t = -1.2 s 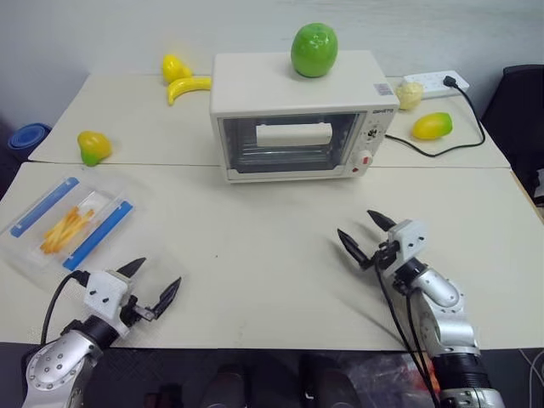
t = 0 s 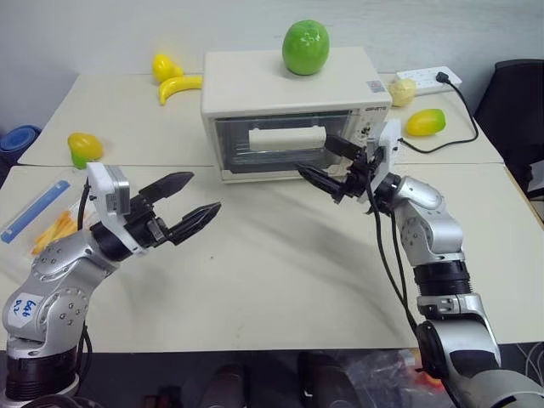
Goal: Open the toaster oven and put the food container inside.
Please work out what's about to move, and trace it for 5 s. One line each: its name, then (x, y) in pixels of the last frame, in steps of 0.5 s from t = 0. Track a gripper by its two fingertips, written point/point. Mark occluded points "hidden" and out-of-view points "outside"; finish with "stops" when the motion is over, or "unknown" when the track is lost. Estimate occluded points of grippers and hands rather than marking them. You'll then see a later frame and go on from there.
glass toaster oven door with white handle: (284, 143) (288, 184) (292, 196) (290, 209) (292, 209) (291, 210) (286, 210) (286, 210) (287, 210) (291, 209) (292, 209)
clear container of fries with blue clips: (61, 229) (63, 228) (69, 225) (69, 225) (71, 224) (69, 224) (68, 221) (135, 201) (259, 185) (289, 190) (292, 188)
left gripper: (194, 174)/(221, 204) (194, 147)/(209, 158) (234, 180)/(237, 182) (196, 211)/(206, 215) (132, 219)/(155, 228) outside (38, 247)/(41, 251) (99, 222)/(103, 226) (207, 180)/(211, 183) (230, 174)/(236, 179) (201, 169)/(216, 177)
right gripper: (296, 166)/(318, 136) (297, 230)/(318, 195) (316, 247)/(337, 212) (334, 255)/(352, 219) (306, 245)/(321, 202) (293, 248)/(308, 200) (293, 249)/(309, 202) (303, 250)/(321, 206) (322, 258)/(343, 218) (331, 263)/(353, 226) (333, 258)/(344, 233)

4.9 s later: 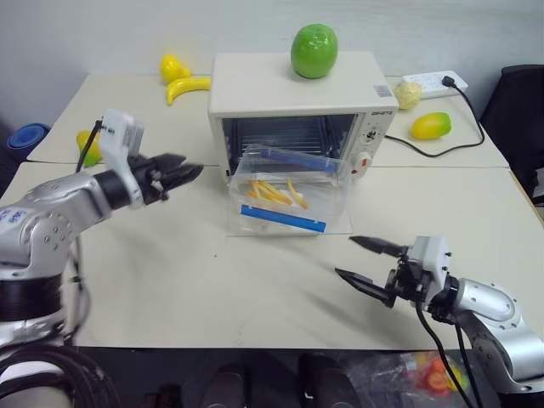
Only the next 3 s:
glass toaster oven door with white handle: (291, 209) (297, 210) (290, 208) (288, 208) (287, 208) (285, 195) (285, 142)
clear container of fries with blue clips: (290, 190) (300, 181) (287, 152) (281, 143) stops
left gripper: (186, 157)/(204, 167) (258, 217)/(262, 219) (263, 179)/(265, 182) (231, 172)/(238, 180) (180, 191)/(197, 214) (163, 207)/(179, 240) (156, 201)/(177, 229)
right gripper: (335, 269)/(348, 237) (323, 217)/(325, 214) (312, 179)/(315, 176) (313, 173)/(315, 171) (335, 202)/(337, 199) (333, 215)/(336, 212) (347, 139)/(351, 136)

